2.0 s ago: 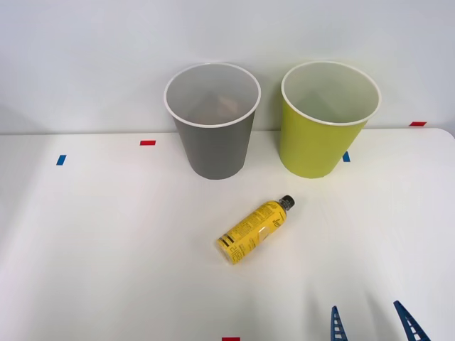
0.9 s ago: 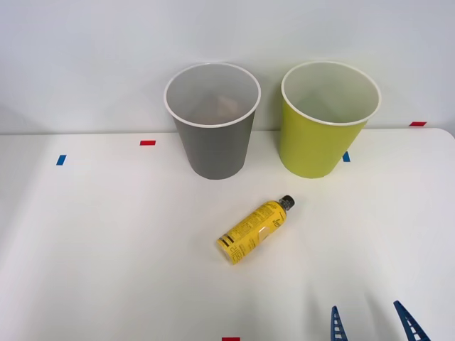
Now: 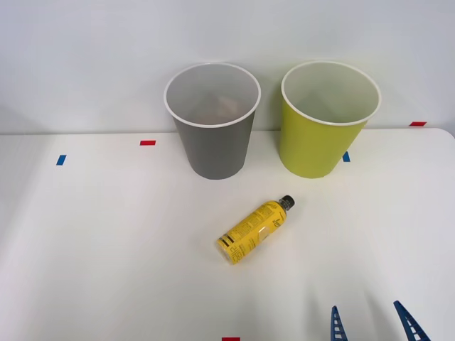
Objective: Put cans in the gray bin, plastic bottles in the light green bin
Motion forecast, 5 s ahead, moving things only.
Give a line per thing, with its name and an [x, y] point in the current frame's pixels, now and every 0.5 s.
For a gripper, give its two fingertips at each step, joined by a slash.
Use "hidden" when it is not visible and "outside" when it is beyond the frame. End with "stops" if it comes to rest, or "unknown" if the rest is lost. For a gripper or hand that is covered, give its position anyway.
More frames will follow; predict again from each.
robot's right gripper: [338, 310]/[395, 305] [338, 310]/[395, 305] [338, 310]/[395, 305] [338, 310]/[395, 305] [339, 317]/[395, 311] [349, 300]/[405, 295] [340, 277]/[389, 271] [320, 257]/[364, 250] [307, 244]/[347, 242] [299, 228]/[337, 247] [278, 219]/[313, 252]

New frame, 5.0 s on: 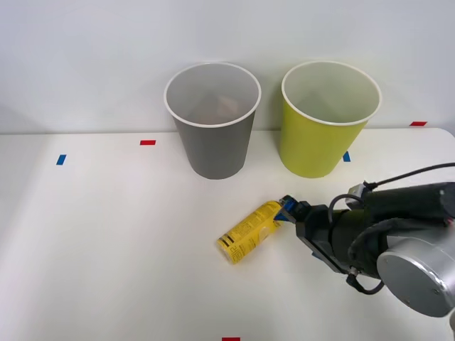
yellow plastic bottle with black cap: [255, 229] [255, 229] [255, 229] [255, 229] [255, 229] [256, 229] [262, 222] [284, 209] [294, 171] [308, 119] [325, 64]
robot's right gripper: [278, 219]/[313, 252] [263, 209]/[293, 244] [257, 203]/[286, 238] [254, 206]/[281, 241] [251, 210]/[277, 243] [261, 221]/[267, 228] [264, 212]/[269, 217] [281, 194]/[288, 196] [289, 157]/[297, 157] [299, 83]/[308, 84] [323, 25]/[331, 27]

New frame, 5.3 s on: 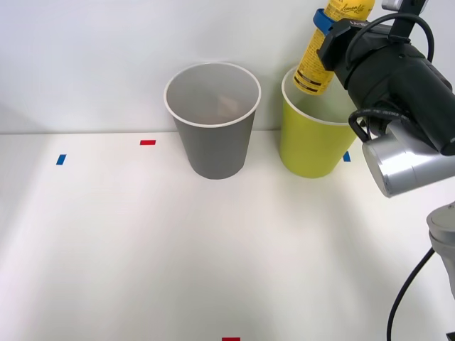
yellow plastic bottle with black cap: [334, 34] [343, 28] [335, 61] [312, 111] [302, 124] stops
robot's right gripper: [332, 11]/[340, 12] [343, 9]/[351, 10] [334, 9]/[363, 12] [320, 30]/[369, 31] [337, 80]/[392, 74] [367, 155]/[427, 149] [386, 201]/[445, 204] [393, 219]/[454, 228] [376, 224]/[432, 232] [361, 245]/[418, 246] [363, 278]/[424, 280]

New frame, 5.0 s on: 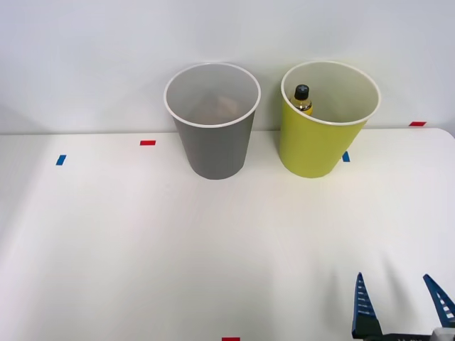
robot's right gripper: [363, 278]/[424, 280] [346, 302]/[405, 295] [331, 311]/[387, 299] [339, 315]/[394, 306] [343, 316]/[395, 308] [346, 320]/[400, 312] stops

